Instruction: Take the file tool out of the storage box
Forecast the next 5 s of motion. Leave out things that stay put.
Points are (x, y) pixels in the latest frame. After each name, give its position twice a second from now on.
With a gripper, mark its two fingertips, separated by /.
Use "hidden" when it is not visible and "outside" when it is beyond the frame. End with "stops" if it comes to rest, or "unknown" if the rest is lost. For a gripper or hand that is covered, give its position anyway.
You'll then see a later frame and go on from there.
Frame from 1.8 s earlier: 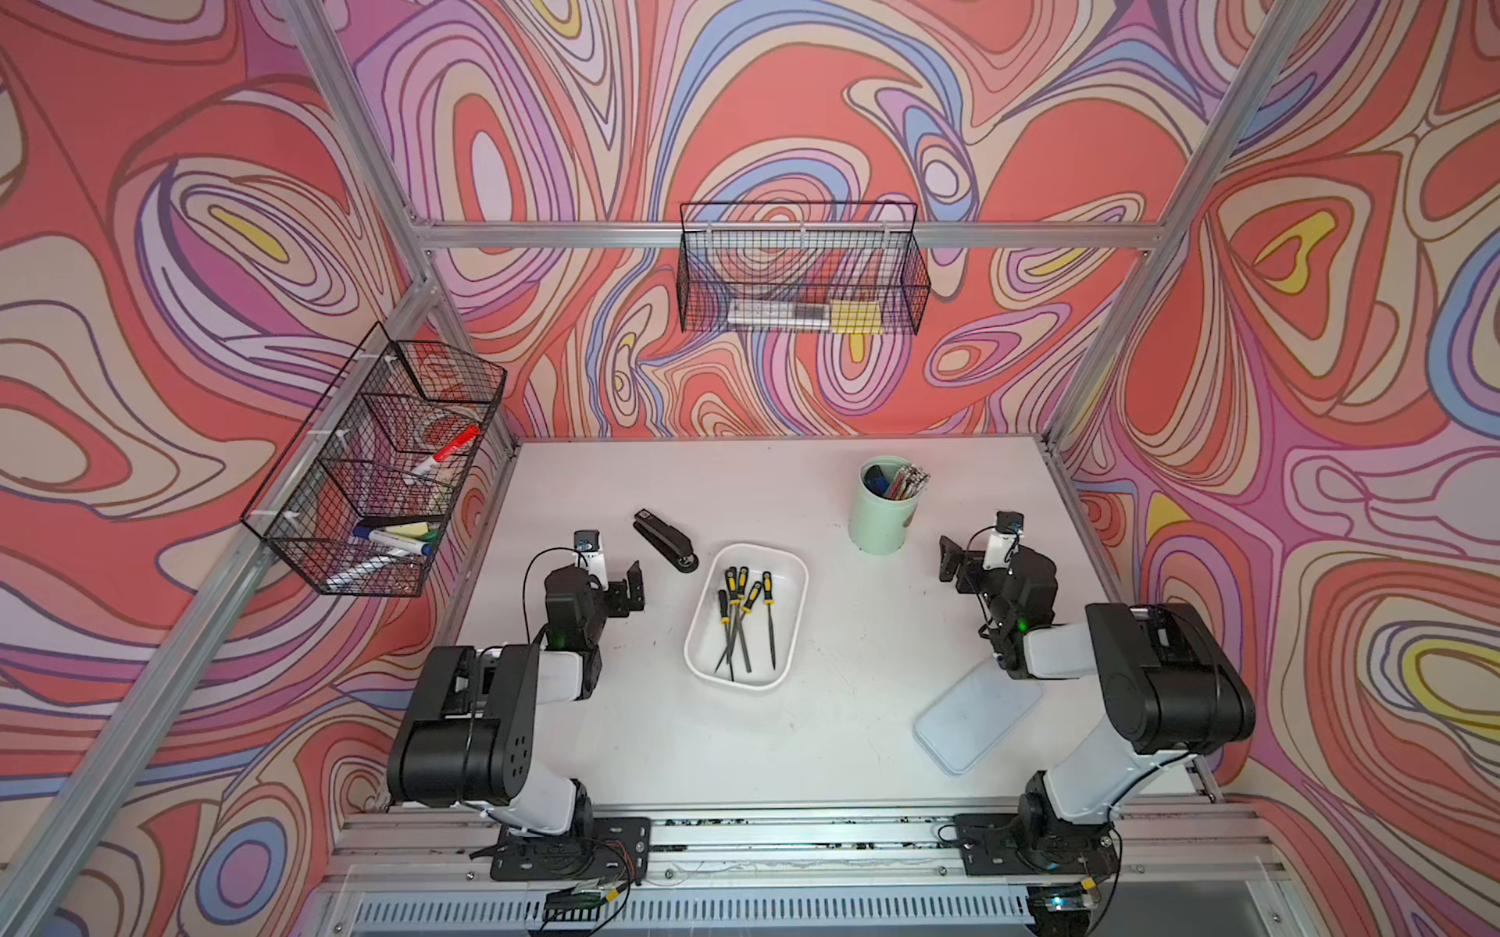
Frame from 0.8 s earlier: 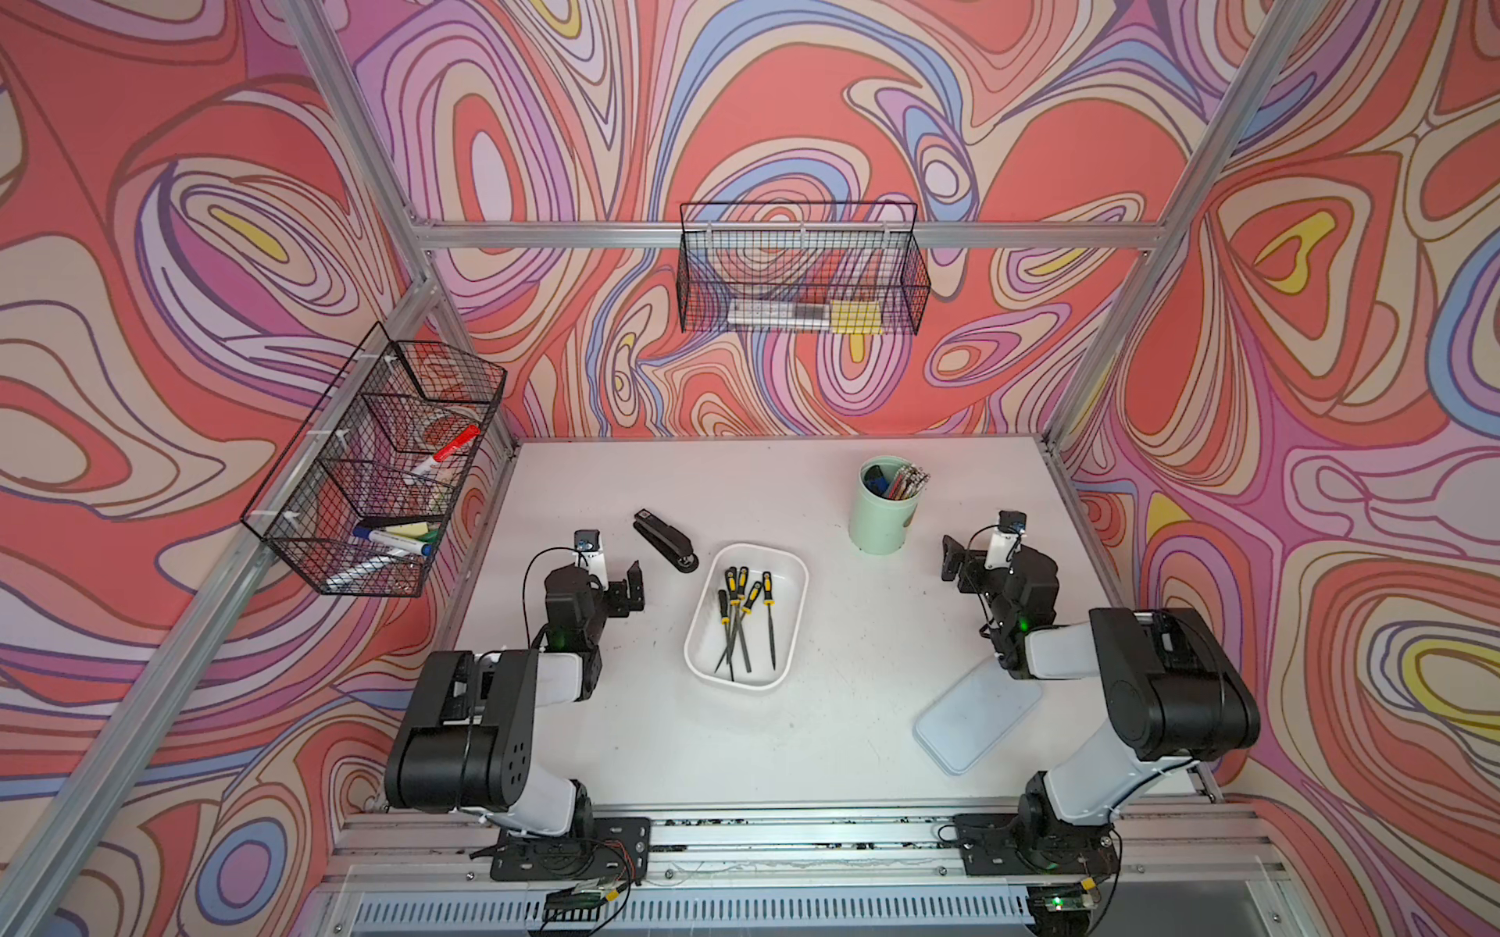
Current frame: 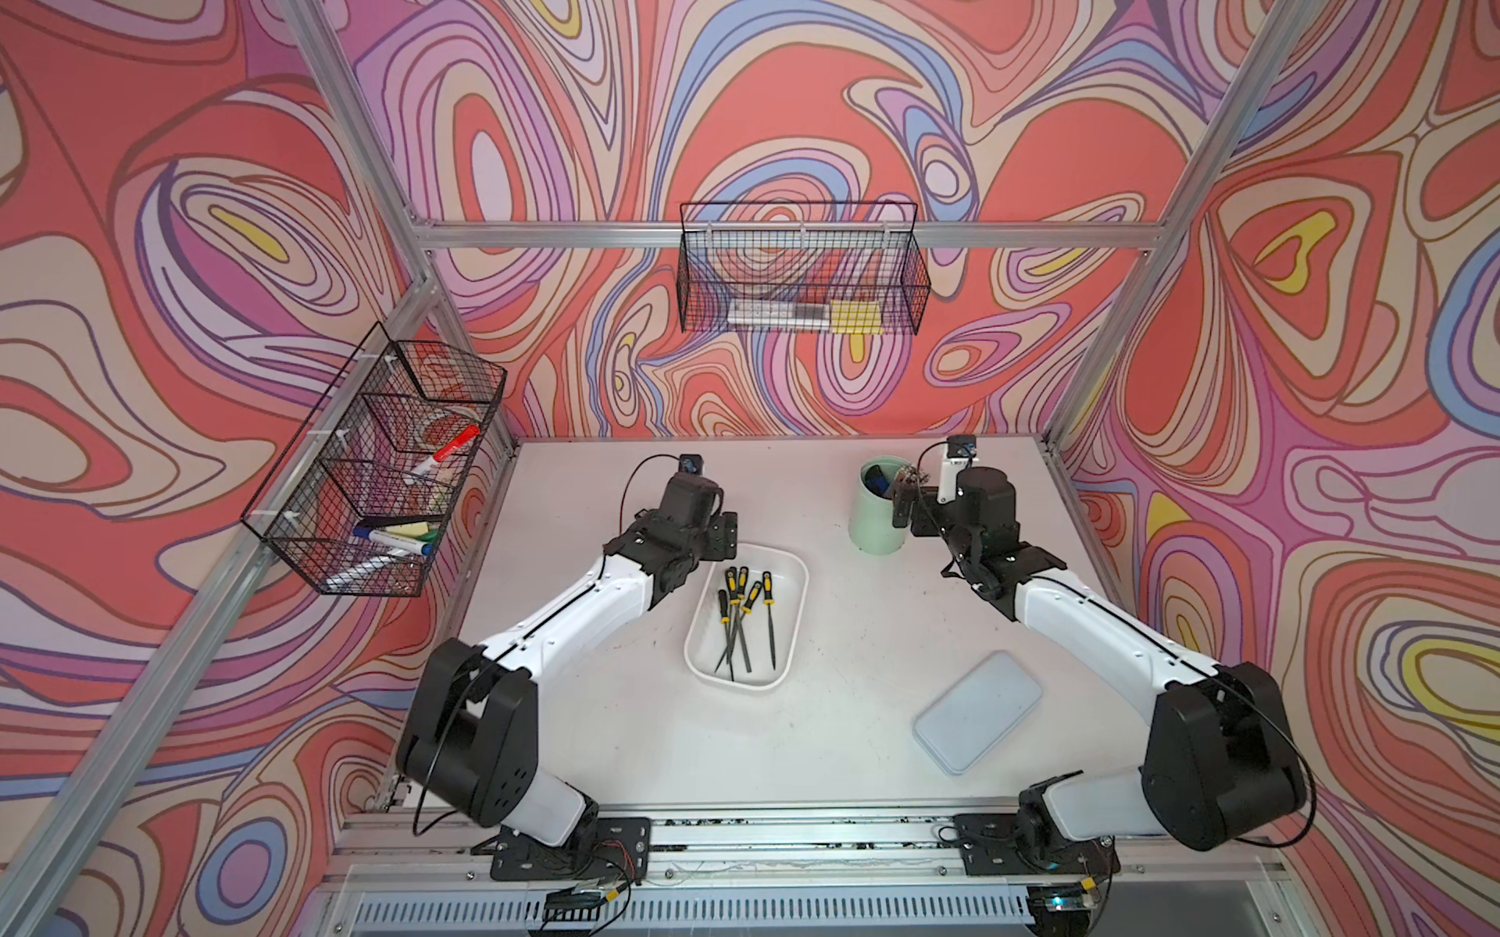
file with black and yellow handle: (738, 614) (738, 614) (738, 614) (738, 614) (738, 614) (740, 614) (747, 605) (760, 590) (773, 579) stops
robot's left gripper: (679, 523)/(729, 525) (724, 552)/(757, 551) (724, 567)/(748, 564) (725, 575)/(747, 572) (722, 582)/(743, 579) (725, 585)/(735, 583) (734, 574)/(744, 572) (752, 538)/(762, 536) (763, 526)/(773, 523) stops
robot's right gripper: (895, 487)/(953, 487) (884, 510)/(942, 508) (885, 520)/(942, 516) (885, 526)/(942, 523) (886, 529)/(943, 526) (885, 530)/(943, 526) (869, 537)/(920, 531) (826, 577)/(849, 576) (802, 591)/(811, 592) (791, 598)/(797, 599) (786, 600)/(789, 601)

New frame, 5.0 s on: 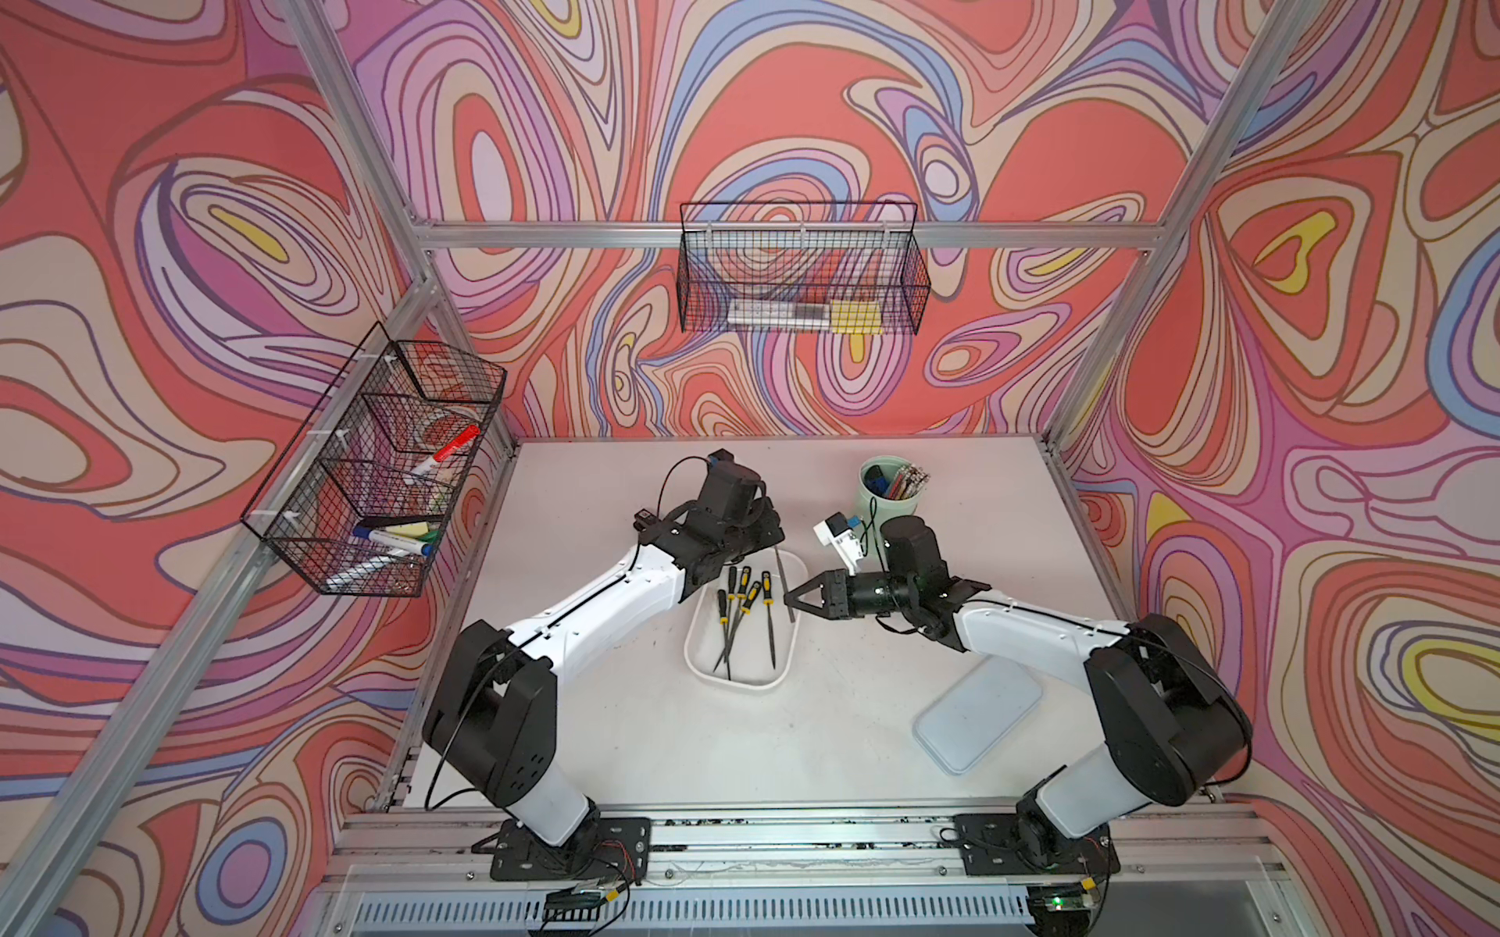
file with black and yellow handle: (780, 574) (780, 570) (785, 564) (842, 563) (891, 611) (910, 629) stops
robot's left gripper: (768, 522)/(778, 518) (766, 523)/(776, 519) (750, 523)/(786, 507) (729, 522)/(782, 515) (726, 544)/(780, 542) (722, 554)/(775, 554) (721, 554)/(775, 554) (721, 567)/(774, 567) (737, 571)/(782, 570) (749, 570)/(777, 569) (760, 571)/(783, 571)
robot's right gripper: (785, 600)/(788, 600) (784, 599)/(785, 599) (789, 592)/(790, 592) (855, 603)/(858, 603) (911, 652)/(914, 652) (914, 661)/(916, 661) (912, 659)/(915, 659) (903, 644)/(928, 645) (852, 596)/(899, 596) stops

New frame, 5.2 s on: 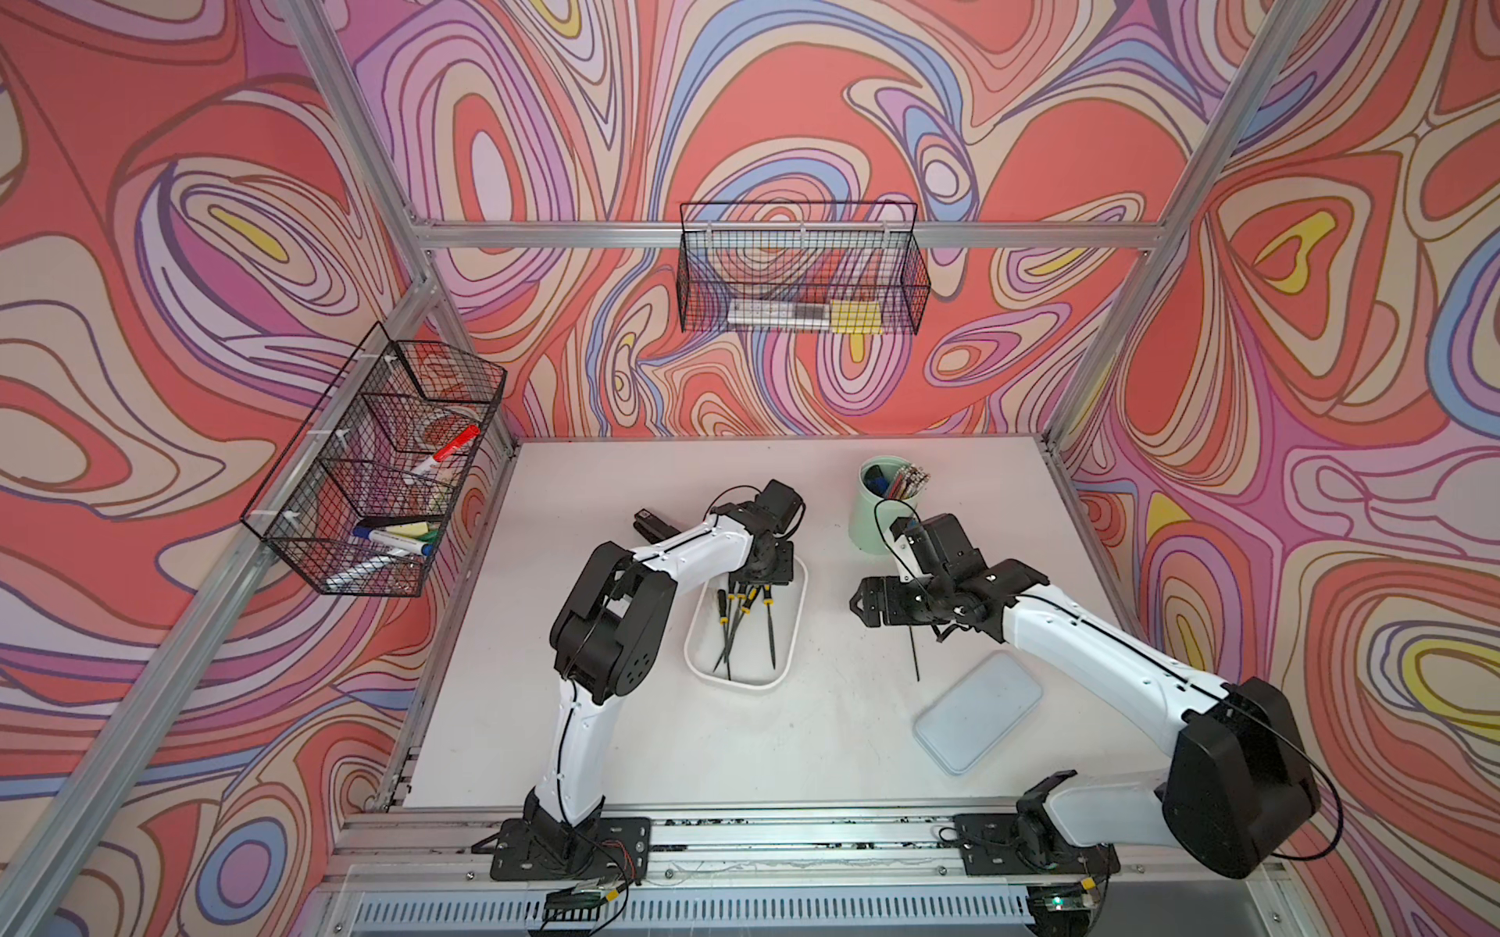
file with black and yellow handle: (771, 616) (770, 616) (768, 612) (777, 587) (790, 581) (792, 581) (792, 581) (792, 581) (830, 573) (882, 611) (895, 632)
robot's left gripper: (760, 574)/(781, 574) (764, 578)/(783, 578) (768, 582)/(778, 582) (775, 538)/(785, 536) (779, 537)/(788, 533) (782, 537)/(790, 533) (782, 537)/(790, 533) (783, 537)/(793, 533) (757, 543)/(806, 528) (724, 540)/(779, 539) (712, 547)/(769, 548)
robot's right gripper: (854, 605)/(901, 604) (856, 610)/(903, 609) (858, 614)/(906, 613) (835, 611)/(861, 613) (816, 608)/(828, 611) (800, 602)/(809, 604) (793, 606)/(798, 607) (796, 609)/(797, 609) (827, 604)/(829, 605) (890, 635)/(893, 636) (896, 656)/(899, 657)

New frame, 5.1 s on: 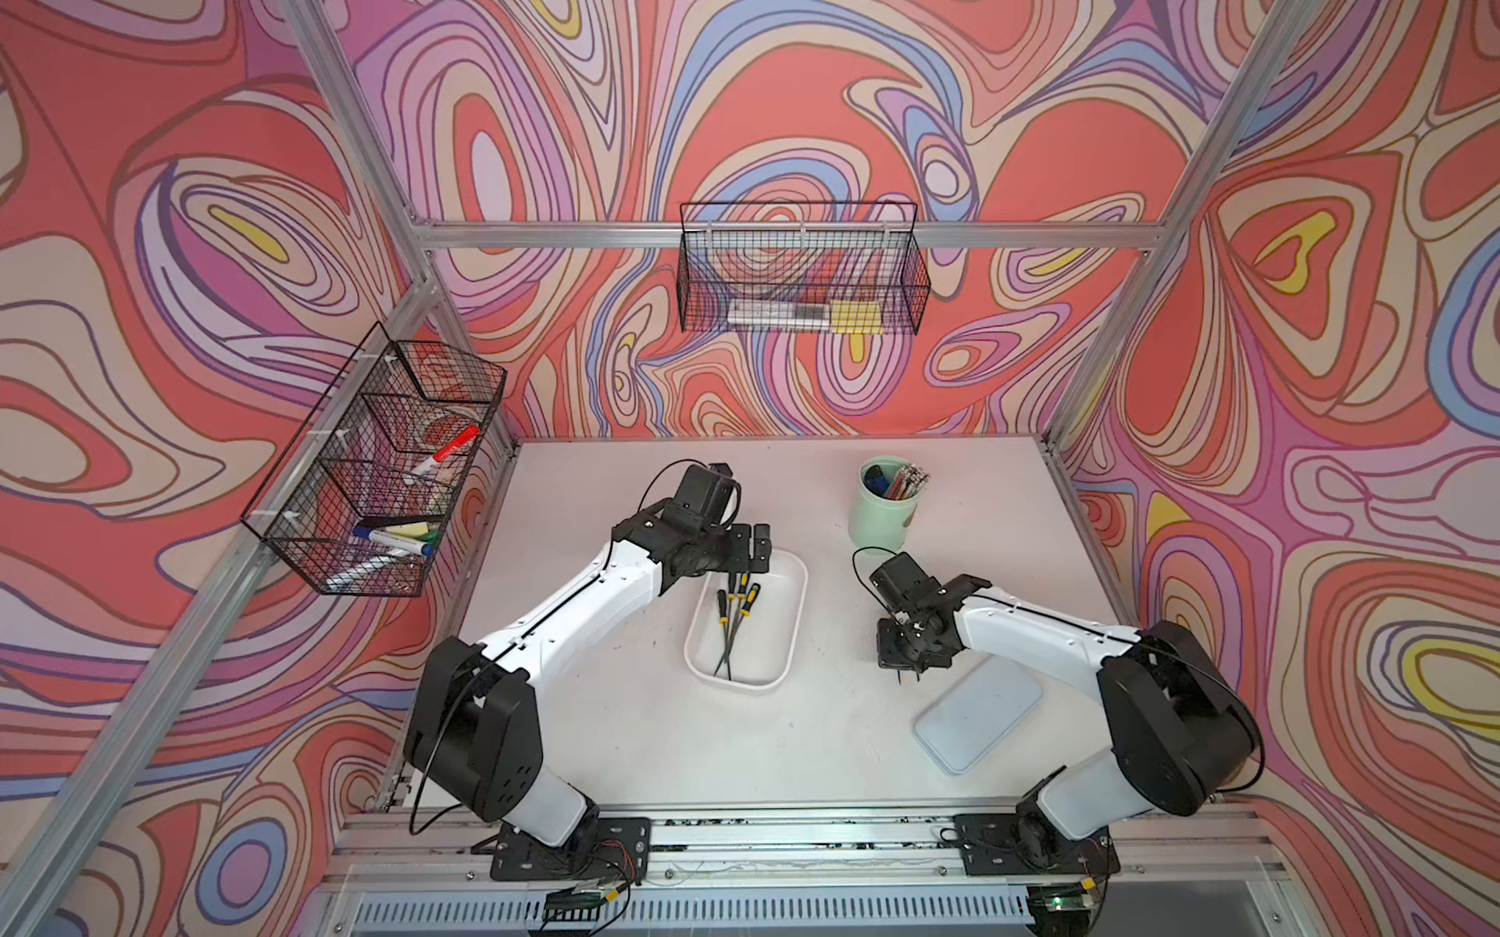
file with black and yellow handle: (738, 623) (738, 623) (738, 623) (738, 623) (738, 623) (738, 623) (740, 624) (751, 613) (770, 596) (781, 596) (786, 594)
robot's left gripper: (713, 548)/(769, 549) (711, 550)/(768, 551) (712, 563)/(766, 565) (739, 582)/(771, 588) (749, 584)/(768, 589) (749, 589)/(764, 593) (752, 590)/(762, 592) (759, 574)/(769, 575) (772, 550)/(781, 548) stops
robot's right gripper: (896, 659)/(899, 659) (897, 664)/(900, 664) (889, 653)/(905, 653) (833, 616)/(868, 618) (815, 614)/(856, 614) (815, 615)/(856, 615) (816, 616)/(857, 615) (823, 620)/(859, 620) (815, 611)/(842, 614) (791, 618)/(808, 620) (787, 620)/(792, 620)

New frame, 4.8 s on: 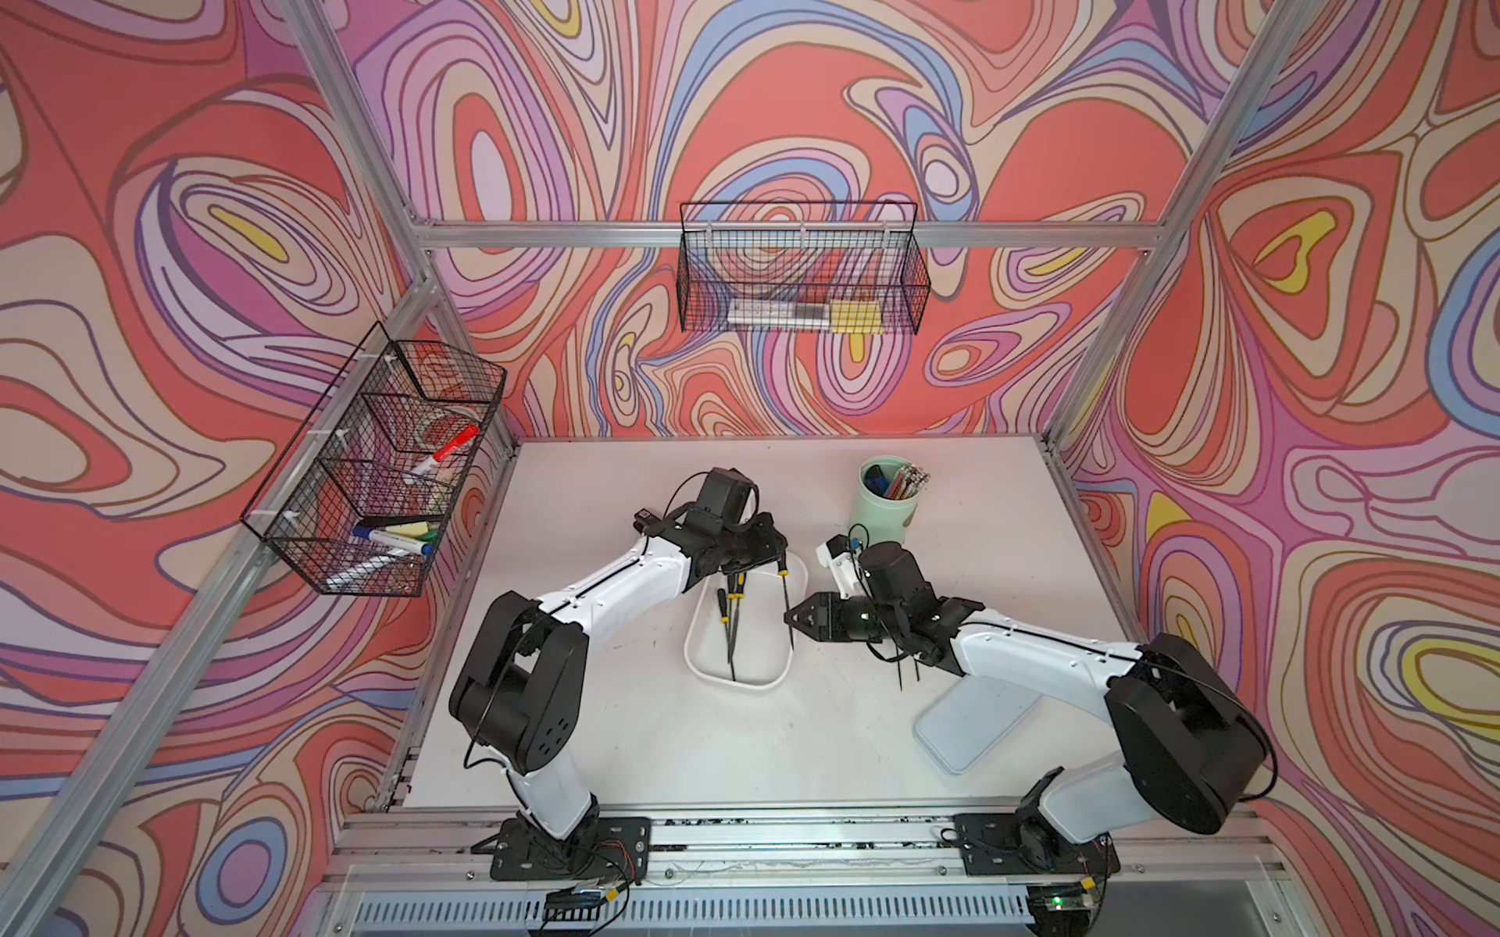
file with black and yellow handle: (785, 595) (787, 593) (843, 600) (877, 621) (879, 633) stops
robot's left gripper: (777, 547)/(786, 543) (779, 545)/(790, 541) (744, 558)/(796, 551) (717, 568)/(772, 569) (715, 570)/(769, 572) (714, 570)/(768, 572) (713, 579)/(764, 582) (736, 571)/(763, 574) (738, 574)/(755, 576) stops
robot's right gripper: (786, 618)/(798, 620) (789, 619)/(791, 620) (850, 614)/(852, 614) (881, 648)/(884, 649) (881, 657)/(884, 657) (879, 661)/(883, 661) (875, 660)/(886, 660) (842, 633)/(880, 633) (822, 633)/(874, 631) stops

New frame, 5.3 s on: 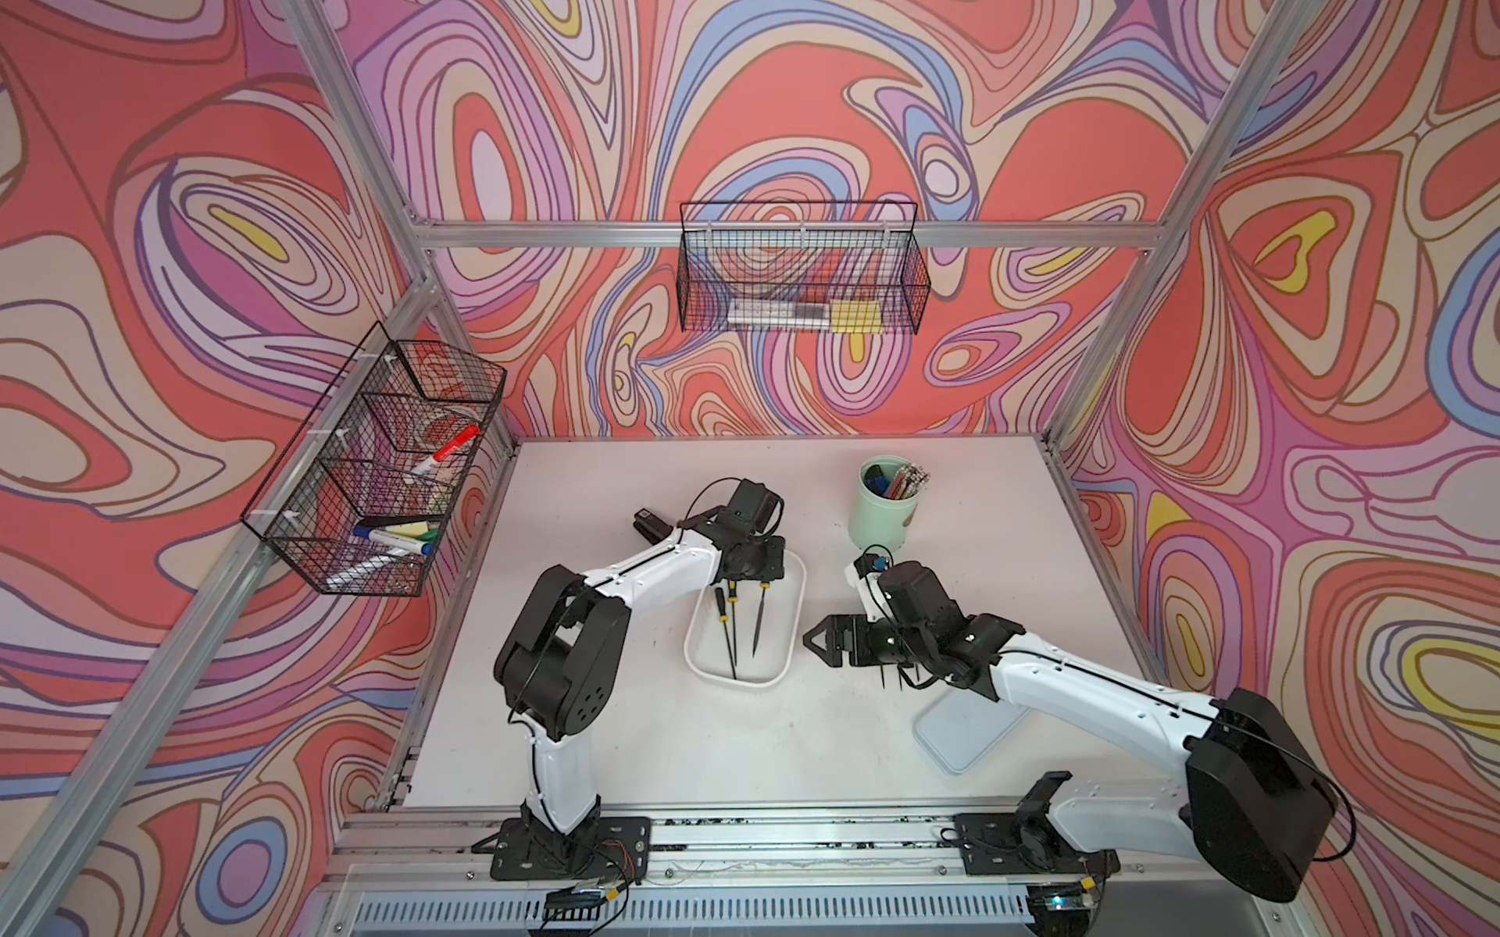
file with black and yellow handle: (759, 602) (785, 593) (795, 595) (797, 595) (831, 599) (862, 608) (863, 628) stops
robot's left gripper: (766, 564)/(775, 564) (781, 550)/(790, 547) (791, 550)/(799, 547) (793, 549)/(801, 545) (765, 545)/(815, 534) (715, 555)/(771, 554) (708, 557)/(765, 558) (708, 557)/(765, 558) (710, 565)/(766, 567) (714, 563)/(767, 566) (725, 566)/(762, 565)
robot's right gripper: (807, 641)/(848, 640) (792, 628)/(813, 628) (793, 630)/(800, 630) (798, 626)/(800, 626) (839, 621)/(841, 622) (860, 632)/(863, 632) (864, 650)/(867, 650) (867, 663)/(869, 663) (864, 664)/(867, 665) (862, 666)/(872, 666) (830, 639)/(873, 637)

